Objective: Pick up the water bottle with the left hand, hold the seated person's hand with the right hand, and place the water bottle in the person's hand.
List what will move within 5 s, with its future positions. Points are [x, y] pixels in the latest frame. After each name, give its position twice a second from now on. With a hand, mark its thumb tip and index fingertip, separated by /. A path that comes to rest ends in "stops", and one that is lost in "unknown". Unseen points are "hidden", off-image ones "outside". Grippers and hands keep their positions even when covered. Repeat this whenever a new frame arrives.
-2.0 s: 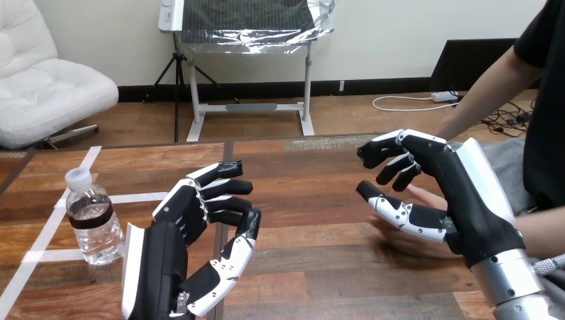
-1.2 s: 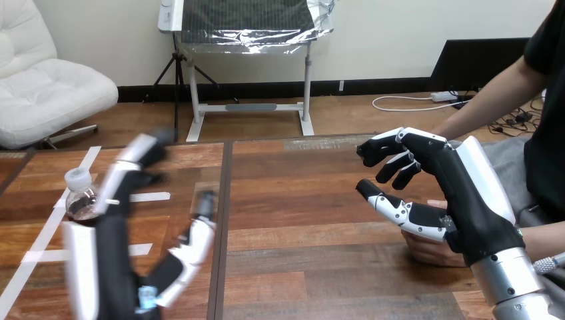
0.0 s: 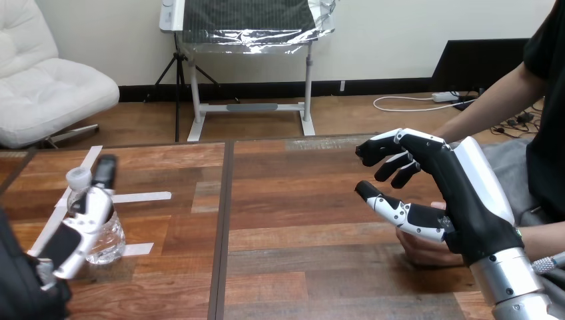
clear water bottle: [94, 220] [97, 218] [97, 218] [98, 218] [99, 218] [102, 215] [104, 213] stops
left robot hand: [108, 157]/[0, 102] [101, 162]/[6, 125] [125, 175]/[22, 139] [141, 176]/[47, 141] [154, 174]/[67, 139] [153, 172]/[68, 139] [155, 177]/[72, 144] [156, 185]/[77, 153] [159, 190]/[84, 158] [156, 197]/[87, 164] [151, 209]/[90, 172]
person's hand: [431, 204]/[397, 228] [429, 194]/[395, 224] stops

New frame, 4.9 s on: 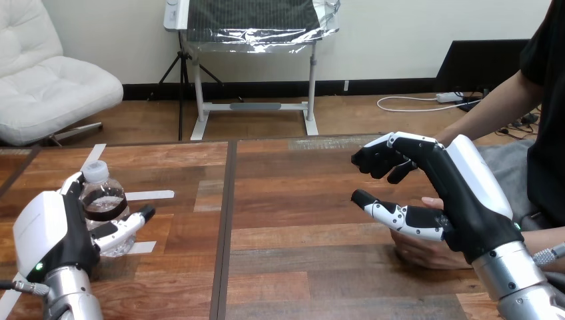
clear water bottle: [107, 212] [109, 211] [110, 211] [112, 212] [113, 213] [113, 213] [112, 212] [112, 211] [113, 211] [119, 212] [141, 217]
left robot hand: [152, 209]/[90, 172] [150, 212]/[91, 172] [149, 210]/[93, 171] [147, 209]/[96, 169] [143, 210]/[98, 174] [139, 210]/[100, 179] [137, 206]/[98, 179] [138, 205]/[98, 179] [139, 205]/[101, 179] [143, 206]/[105, 179] [162, 210]/[119, 185]

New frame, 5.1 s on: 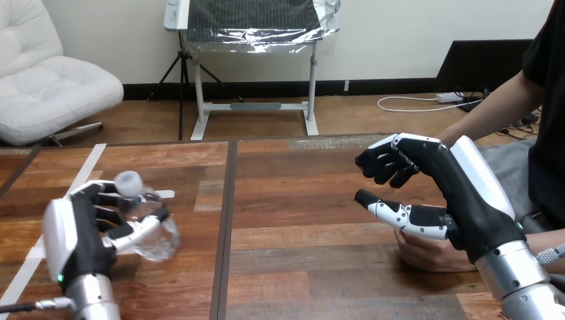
clear water bottle: [147, 218] [168, 223] [182, 221] [191, 213] [198, 194] [201, 183] [205, 184] [206, 187] stops
left robot hand: [166, 210]/[122, 187] [186, 216]/[141, 190] [200, 215]/[152, 188] [209, 208]/[159, 178] [217, 190]/[165, 156] [222, 182]/[167, 145] [226, 182]/[172, 144] [227, 186]/[173, 148] stops
right robot hand: [357, 194]/[357, 160] [358, 194]/[358, 161] [358, 195]/[358, 161] [359, 198]/[358, 159] [365, 229]/[360, 165] [396, 238]/[384, 162] [424, 242]/[405, 161] [456, 251]/[433, 169] [478, 261]/[454, 181] [493, 270]/[466, 193] [507, 279]/[477, 205]
person's hand: [418, 208]/[395, 227] [418, 209]/[395, 228] [418, 209]/[396, 229] [418, 210]/[396, 229] [418, 210]/[398, 226] [413, 214]/[399, 222] [411, 215]/[400, 222] [410, 217]/[400, 222] stops

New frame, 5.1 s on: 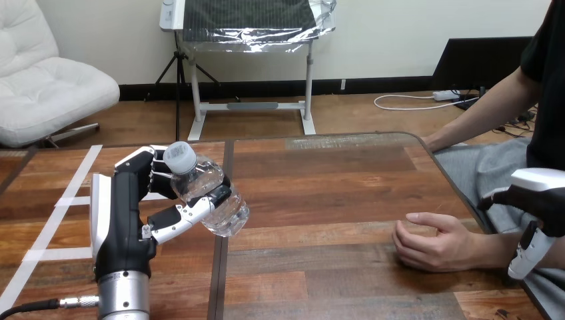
right robot hand: [510, 280]/[479, 208] [512, 289]/[485, 219] [515, 293]/[485, 226] [512, 295]/[481, 230] [508, 297]/[478, 232] [501, 294]/[473, 232] [496, 290]/[469, 232] [493, 286]/[469, 230] [490, 281]/[469, 230] [487, 276]/[469, 230] [486, 273]/[469, 227]

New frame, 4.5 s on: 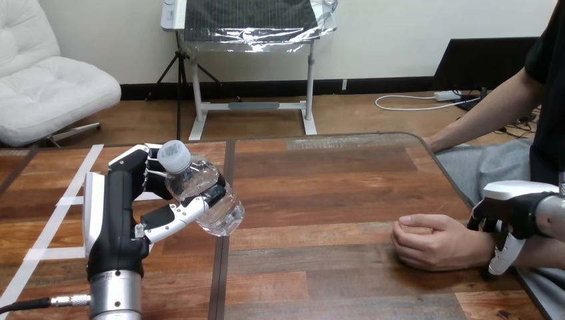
left robot hand: [222, 188]/[169, 150] [222, 189]/[168, 150] [221, 189]/[167, 150] [218, 189]/[164, 150] [215, 188]/[159, 149] [215, 185]/[158, 145] stops
right robot hand: [487, 276]/[469, 230] [486, 273]/[469, 227] [484, 271]/[469, 225] [484, 269]/[469, 222] [483, 269]/[469, 219] [480, 266]/[468, 217] [476, 260]/[467, 215] [473, 253]/[466, 213] [472, 251]/[468, 211] [474, 250]/[473, 207] [471, 243]/[471, 198]
person's hand: [398, 219]/[395, 223] [396, 216]/[393, 220] [395, 212]/[392, 216] [392, 208]/[389, 212] [388, 203]/[387, 208] [388, 202]/[386, 206] [389, 200]/[387, 204] [391, 198]/[389, 201] [395, 194]/[392, 198] [401, 187]/[399, 190] [402, 175]/[400, 178]

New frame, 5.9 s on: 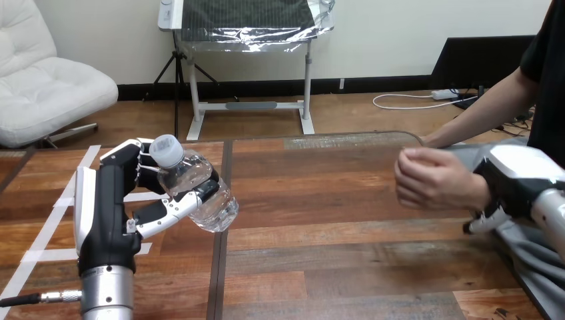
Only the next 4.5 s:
clear water bottle: [195, 185] [200, 182] [211, 177] [224, 173] [241, 170] [261, 158] [288, 143] [318, 131] [328, 124] [335, 122]
left robot hand: [217, 184]/[160, 144] [222, 180]/[165, 141] [234, 177]/[178, 136] [246, 173]/[192, 130] [262, 168]/[209, 124] [284, 158]/[232, 111] [311, 145]/[261, 94] [343, 135]/[292, 80] [355, 131]/[304, 73] [364, 129]/[313, 72]
right robot hand: [465, 229]/[468, 180] [455, 217]/[461, 167] [445, 209]/[451, 155] [435, 201]/[441, 144] [427, 196]/[434, 136] [418, 192]/[424, 130] [408, 192]/[414, 127] [400, 193]/[404, 125] stops
person's hand: [403, 152]/[402, 155] [396, 138]/[393, 141] [381, 135]/[376, 137] [364, 134]/[358, 137] [354, 132]/[345, 138] [343, 133]/[328, 155] [335, 133]/[316, 177] [332, 128]/[306, 189] [327, 128]/[308, 167] [329, 126]/[314, 160]

